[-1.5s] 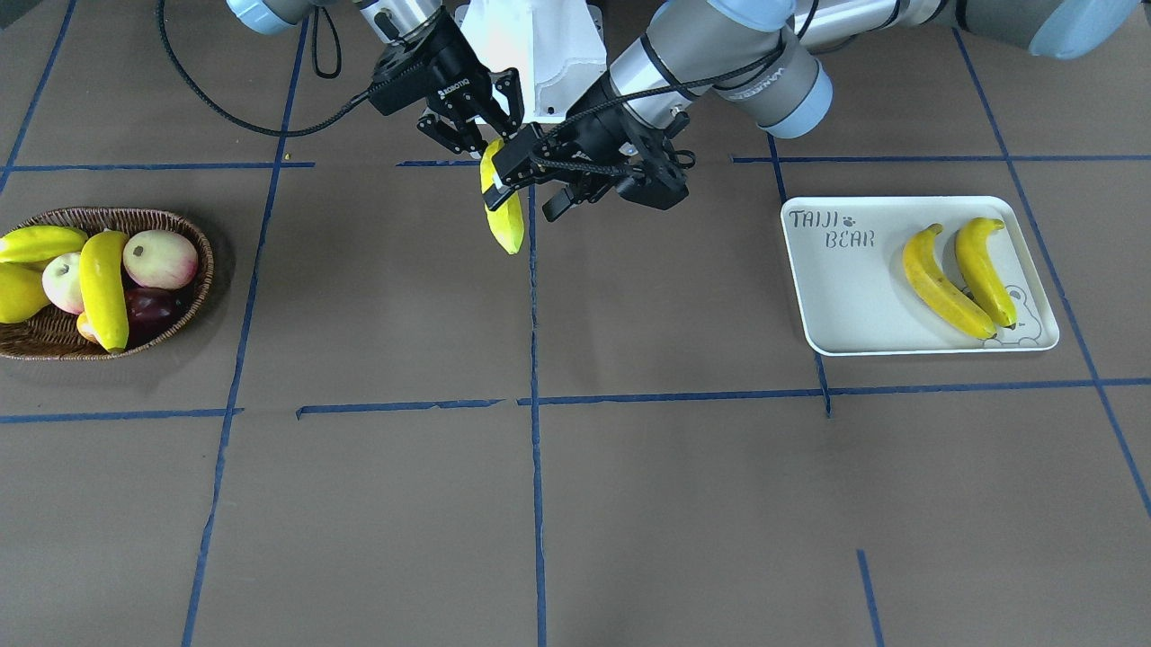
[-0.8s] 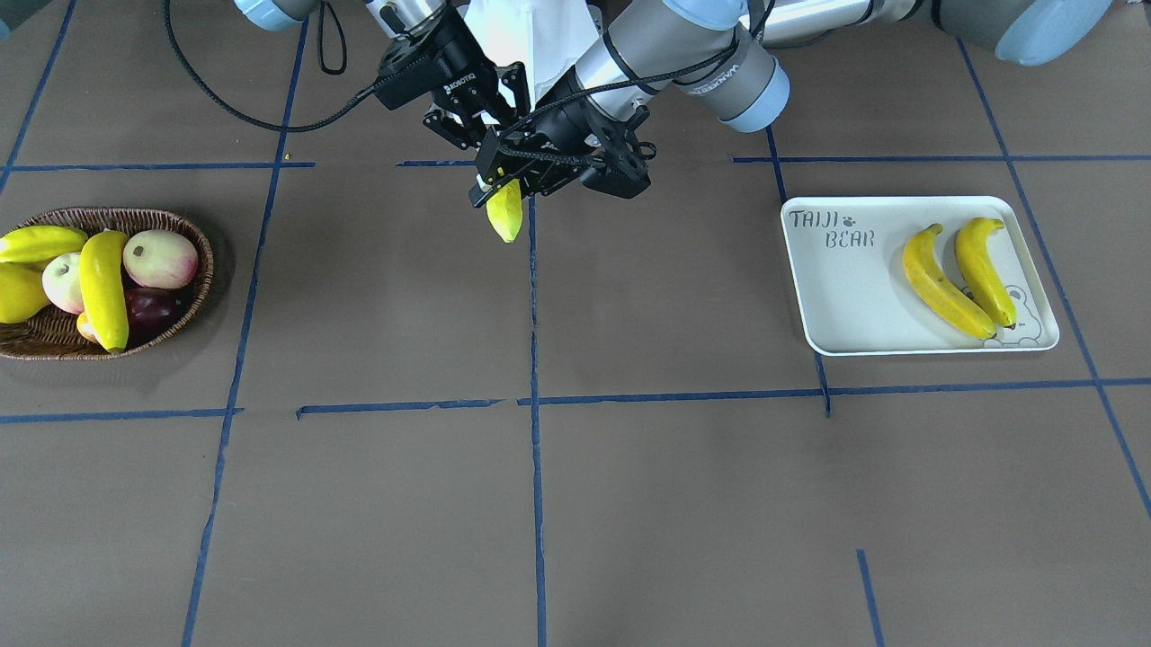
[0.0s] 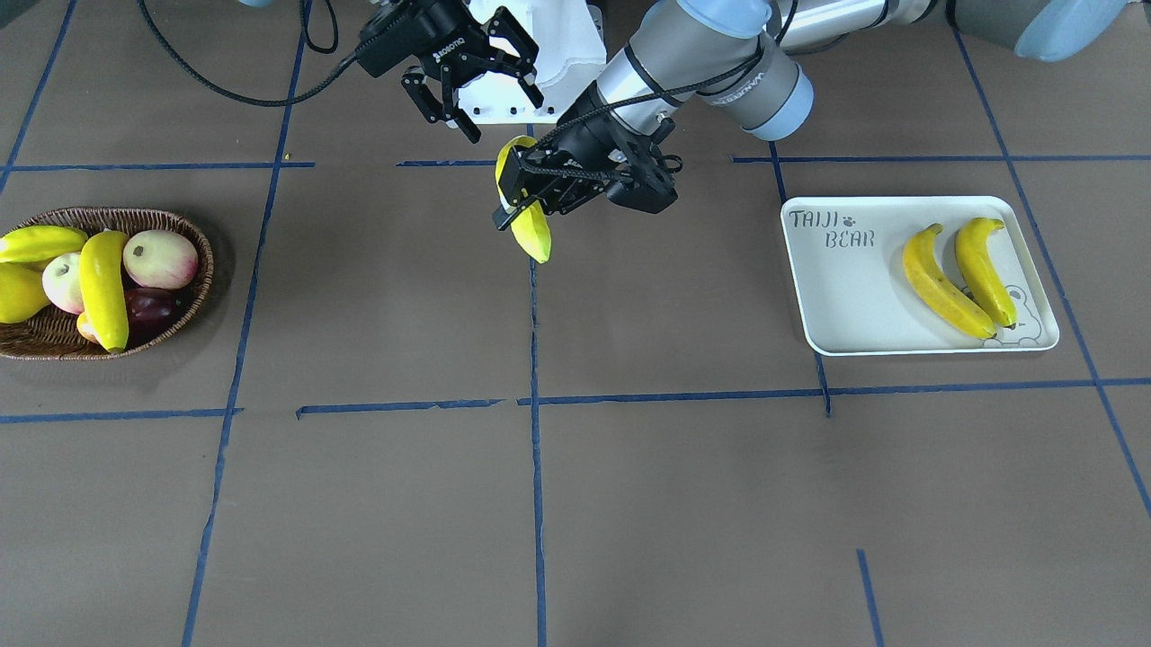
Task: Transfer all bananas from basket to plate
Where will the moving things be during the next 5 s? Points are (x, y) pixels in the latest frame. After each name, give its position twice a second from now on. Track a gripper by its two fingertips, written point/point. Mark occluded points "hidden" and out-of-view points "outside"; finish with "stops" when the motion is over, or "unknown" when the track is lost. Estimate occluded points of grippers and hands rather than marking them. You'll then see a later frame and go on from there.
slim yellow banana: (523, 199) (665, 226) (806, 252) (886, 268) (895, 271) (904, 275) stops
large yellow banana: (104, 289) (104, 289) (104, 289) (104, 289) (104, 289) (104, 289) (104, 289) (104, 289) (94, 278) (84, 267) (73, 255)
robot's left gripper: (514, 226)/(495, 223) (632, 300)/(615, 302) (816, 312)/(800, 316) (902, 285)/(884, 290) (887, 285)/(839, 295) (829, 292)/(778, 303) (804, 293)/(752, 302) (798, 294)/(746, 303) (796, 296)/(744, 305) (785, 308)/(733, 317) (777, 308)/(725, 318)
robot's right gripper: (538, 104)/(480, 136) (503, 74)/(447, 111) (408, 140)/(346, 161) (330, 185)/(263, 200) (230, 209)/(157, 222) (135, 213)/(58, 224) (122, 245)/(49, 254) (134, 253)/(67, 264) (130, 254)/(95, 260) (102, 242)/(72, 248) (95, 211)/(69, 222)

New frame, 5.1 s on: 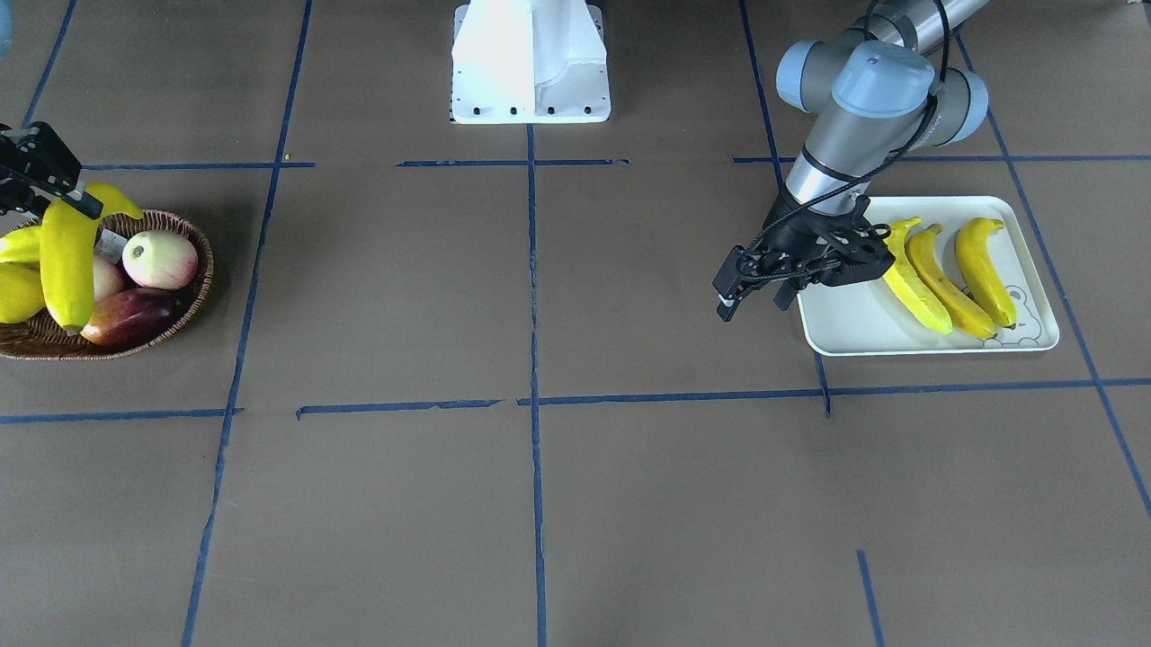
large yellow banana: (72, 253) (216, 243) (360, 232) (455, 221) (482, 213) (487, 210) (490, 208) (491, 208) (496, 208) (526, 233) (587, 248)
robot's left gripper: (775, 308)/(722, 317) (727, 297)/(675, 304) (667, 280)/(617, 283) (577, 235)/(526, 228) (528, 228)/(475, 221) (519, 227)/(466, 221) (510, 218)/(459, 211) (489, 219)/(467, 216) (491, 221)/(470, 218) (503, 236)/(483, 233) (575, 288)/(557, 289)
robot's right gripper: (106, 214)/(80, 225) (267, 224)/(243, 237) (416, 205)/(396, 219) (478, 179)/(460, 195) (502, 167)/(484, 184) (505, 164)/(487, 182) (506, 164)/(488, 181) (506, 164)/(488, 181) (509, 153)/(477, 185) (505, 132)/(464, 176) (468, 107)/(429, 153)

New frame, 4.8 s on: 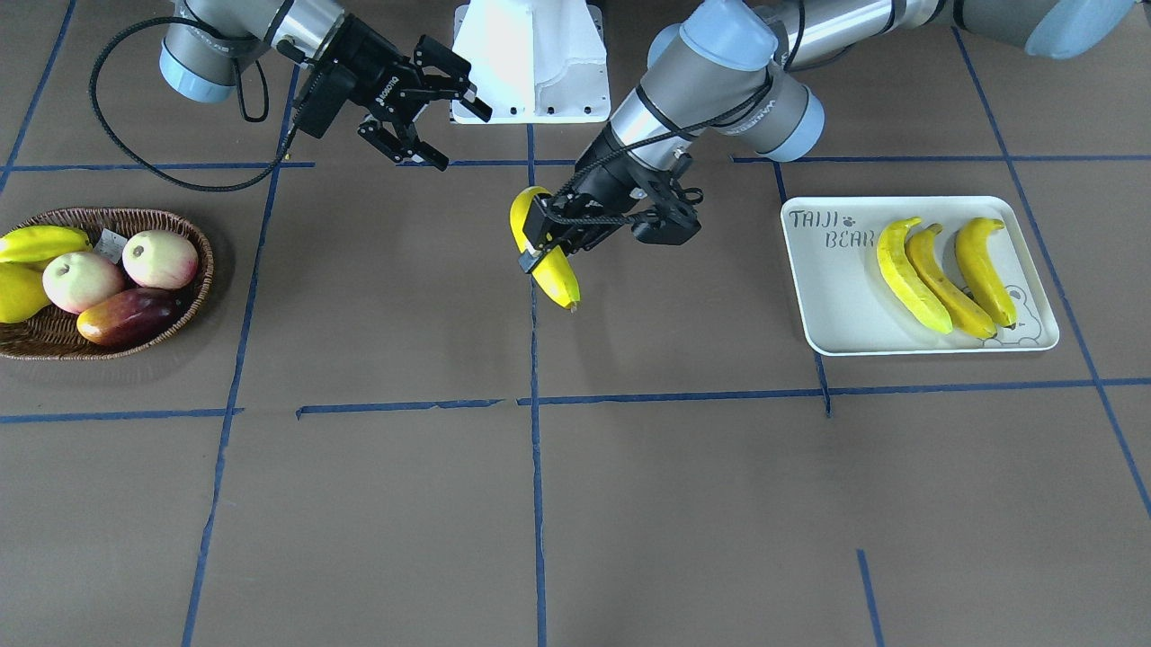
large yellow banana: (543, 248) (647, 248) (750, 248) (853, 248) (863, 259) (862, 271) (861, 282) stops
robot's left gripper: (538, 266)/(519, 266) (642, 309)/(624, 313) (798, 291)/(780, 296) (864, 268)/(847, 276) (889, 272)/(851, 286) (907, 268)/(854, 281) (1061, 267)/(992, 270) outside/(1147, 242) outside stops
robot's right gripper: (489, 117)/(449, 163) (413, 127)/(372, 170) (251, 226)/(193, 253) (167, 272)/(94, 293) (138, 283)/(62, 304) (65, 302)/outside outside outside outside outside outside

